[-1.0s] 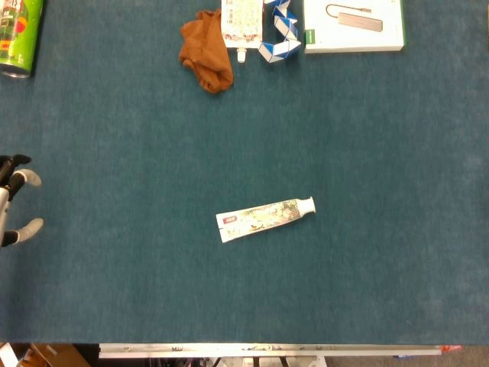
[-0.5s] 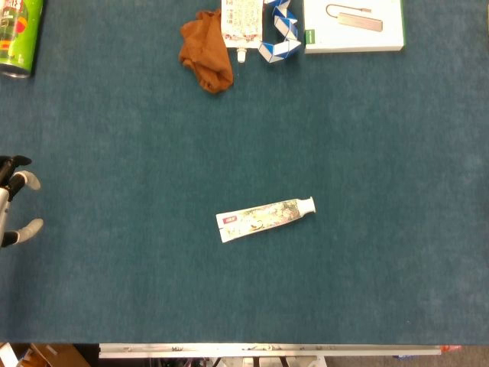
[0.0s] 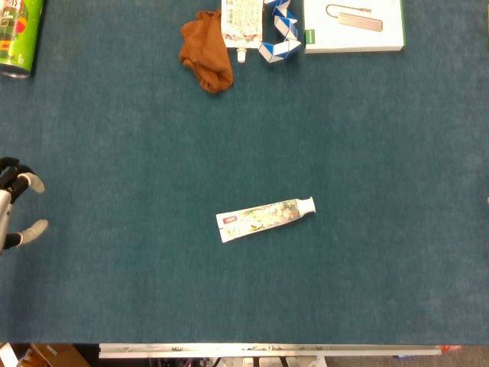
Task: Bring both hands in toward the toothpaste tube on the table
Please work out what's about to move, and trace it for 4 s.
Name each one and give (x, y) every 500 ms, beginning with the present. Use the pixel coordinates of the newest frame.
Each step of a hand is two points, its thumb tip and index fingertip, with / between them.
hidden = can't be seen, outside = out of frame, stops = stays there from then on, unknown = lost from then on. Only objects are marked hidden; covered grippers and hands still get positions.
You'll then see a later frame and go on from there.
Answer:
left robot hand: (46, 222)/(42, 190) (52, 223)/(17, 230) (66, 236)/(16, 236) (68, 237)/(16, 237) (73, 241)/(15, 240) (72, 248)/(25, 246) (66, 256)/(35, 256) (65, 260)/(42, 261) (67, 258)/(44, 260)
right robot hand: outside (485, 198)/(487, 187) (481, 203)/(487, 195) (475, 205)/(487, 200) (452, 212)/(487, 207) (426, 246)/(474, 227) (434, 289)/(474, 255) (458, 314)/(487, 271) (461, 315)/(487, 271)

